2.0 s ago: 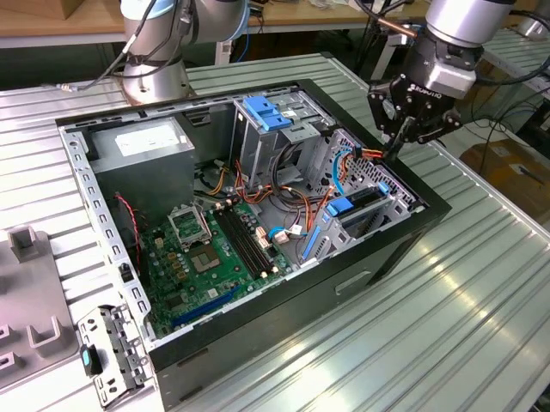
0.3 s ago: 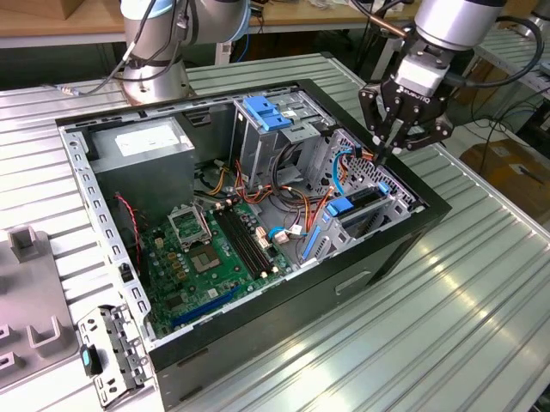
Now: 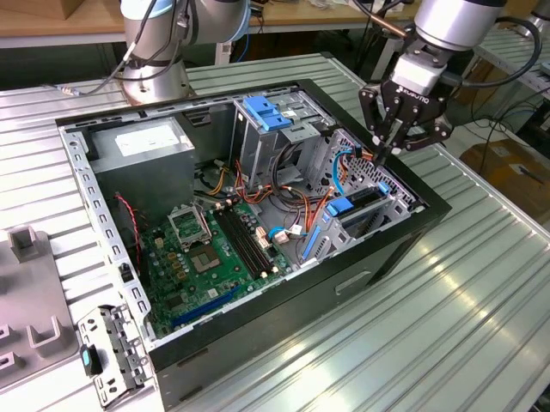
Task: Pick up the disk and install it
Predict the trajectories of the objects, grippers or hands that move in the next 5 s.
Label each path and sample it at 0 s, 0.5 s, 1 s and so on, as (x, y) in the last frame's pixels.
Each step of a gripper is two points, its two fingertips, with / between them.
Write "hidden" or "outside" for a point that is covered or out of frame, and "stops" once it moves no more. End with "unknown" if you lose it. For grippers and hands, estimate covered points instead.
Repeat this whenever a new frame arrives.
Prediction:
black SATA power connector: (377, 160) (377, 160) (375, 161) (374, 163) (372, 166) (371, 170) (370, 173) (368, 176) (367, 179) (367, 182) (367, 184)
gripper: (379, 156)/(383, 159) (379, 158)/(383, 160) (377, 159)/(381, 161) (377, 160)/(380, 162) (376, 160)/(379, 163) (374, 161)/(377, 164) (375, 167)/(378, 170) (371, 172)/(374, 175) (371, 177)/(374, 180) stops

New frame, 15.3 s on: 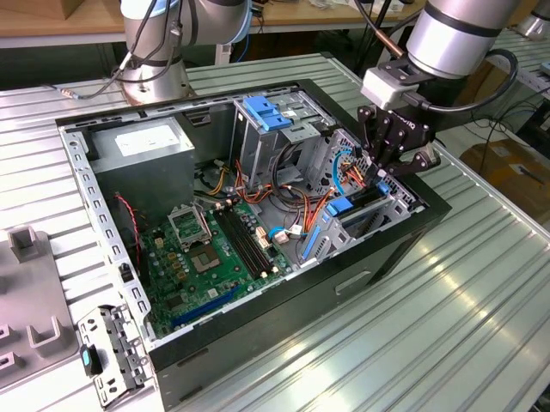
gripper: (373, 179)/(373, 179) (371, 180)/(371, 180) (372, 178)/(372, 178) (375, 171)/(375, 171) (379, 159)/(379, 159) (373, 152)/(374, 153) (365, 146)/(366, 147) (358, 142)/(358, 142) (360, 144)/(361, 145) (358, 145)/(361, 148) (356, 143)/(366, 151)

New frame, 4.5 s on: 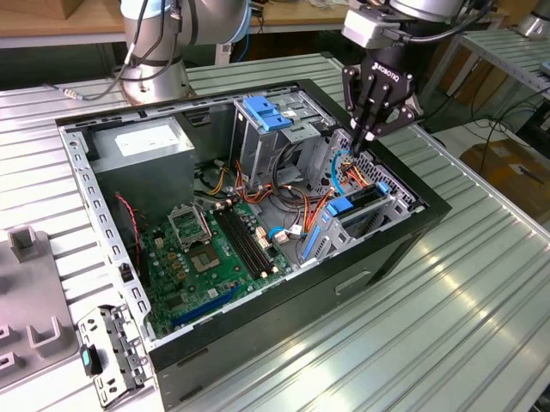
blue SATA cable connector: (354, 153) (355, 151) (356, 151) (356, 152) (356, 153) (356, 155) (355, 157) (355, 161) (351, 163) (351, 169) (352, 173)
gripper: (358, 145)/(361, 148) (356, 143)/(366, 151) (358, 139)/(368, 147) (355, 139)/(365, 147) (355, 145)/(365, 152) (356, 150)/(363, 155) (358, 154)/(361, 156) (359, 158)/(362, 161) (352, 164)/(355, 166) (354, 168)/(357, 170) (357, 171)/(360, 173)

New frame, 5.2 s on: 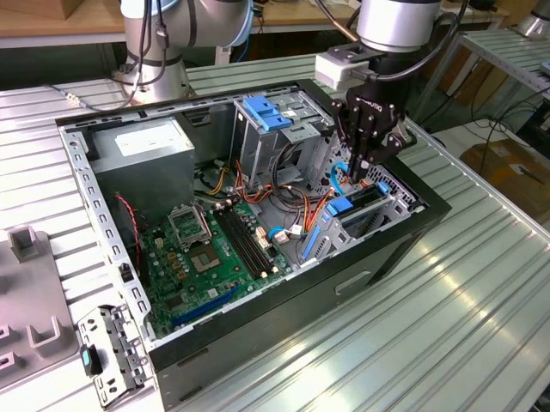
blue SATA cable connector: (353, 174) (354, 177) (355, 180) (356, 182) (357, 185) (357, 186) (357, 187) (357, 189) (356, 191) stops
gripper: (357, 172)/(360, 175) (356, 176)/(359, 178) (359, 179)/(362, 182) (360, 181)/(363, 184) (361, 183)/(364, 186) (361, 183)/(364, 186) (361, 185)/(364, 188) stops

